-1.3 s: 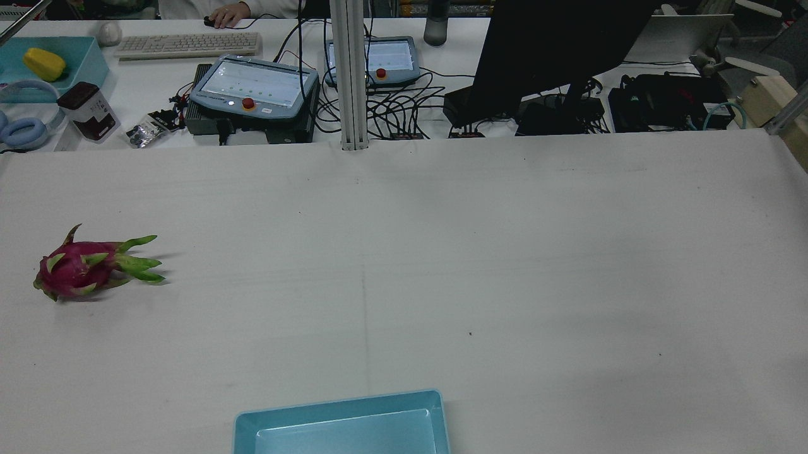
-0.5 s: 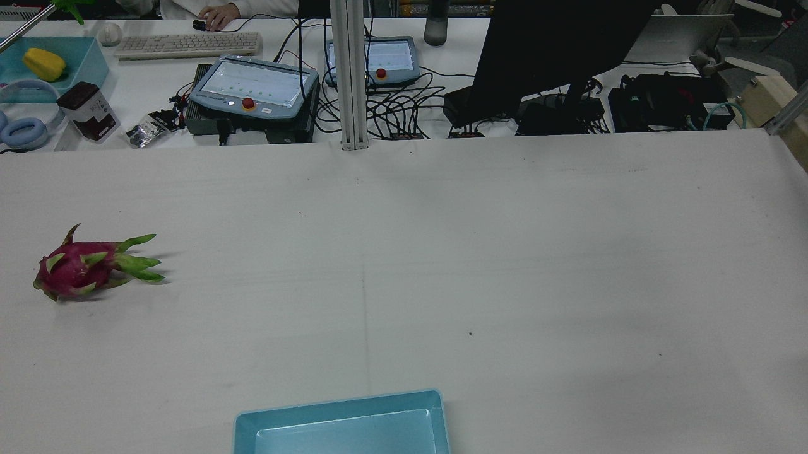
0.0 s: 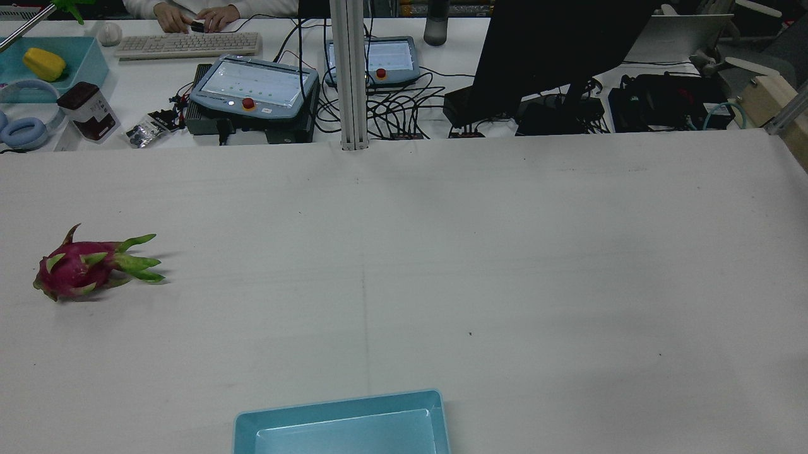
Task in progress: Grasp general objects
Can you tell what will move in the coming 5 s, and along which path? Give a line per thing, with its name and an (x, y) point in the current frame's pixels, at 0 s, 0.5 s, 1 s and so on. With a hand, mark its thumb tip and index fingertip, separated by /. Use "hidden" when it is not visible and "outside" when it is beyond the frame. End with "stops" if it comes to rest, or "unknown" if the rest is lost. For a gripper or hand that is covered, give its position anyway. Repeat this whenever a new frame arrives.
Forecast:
five-fingered robot hand: outside outside outside outside outside (0, 230)/(38, 140) (16, 259)/(56, 172) (40, 303)/(83, 219) (55, 299)/(82, 224) (66, 304)/(111, 214) (70, 311)/(117, 212)

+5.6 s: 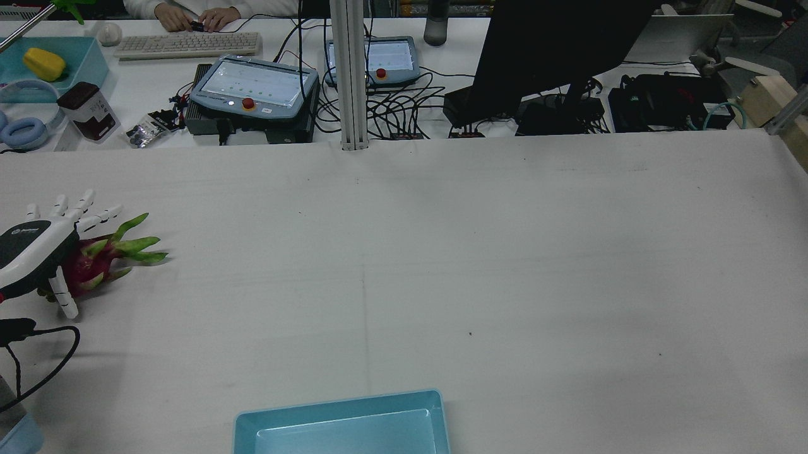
pink dragon fruit: (92, 260) (94, 261) (96, 261) (96, 260) (96, 259) (95, 257) (92, 253) (91, 236) (104, 212) (172, 243) (253, 289)
five-fingered robot hand: (73, 317)/(120, 208) (79, 316)/(127, 207) (85, 315)/(130, 209) (89, 314)/(122, 219) (93, 312)/(113, 229) (96, 310)/(106, 233) (97, 307)/(100, 230) (101, 291)/(98, 210) (111, 273)/(108, 180) (164, 311)/(183, 211) (228, 364)/(273, 258)

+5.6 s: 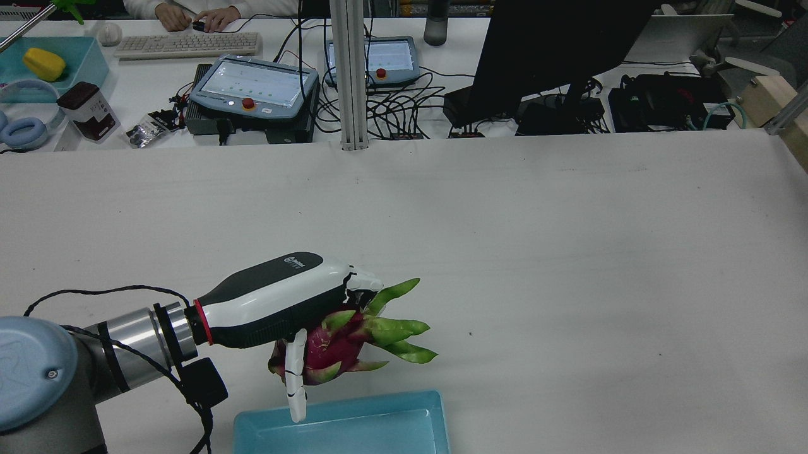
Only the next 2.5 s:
pink dragon fruit: (342, 339) (364, 395) (370, 433) (360, 449) hidden hidden
five-fingered robot hand: (298, 421)/(372, 309) (316, 453)/(396, 363) (327, 453)/(414, 402) (334, 453)/(429, 418) (336, 453)/(448, 396) (337, 453)/(460, 382)
human hand on the left: (191, 19)/(186, 28) (186, 15)/(180, 24) (174, 6)/(165, 16) outside outside outside

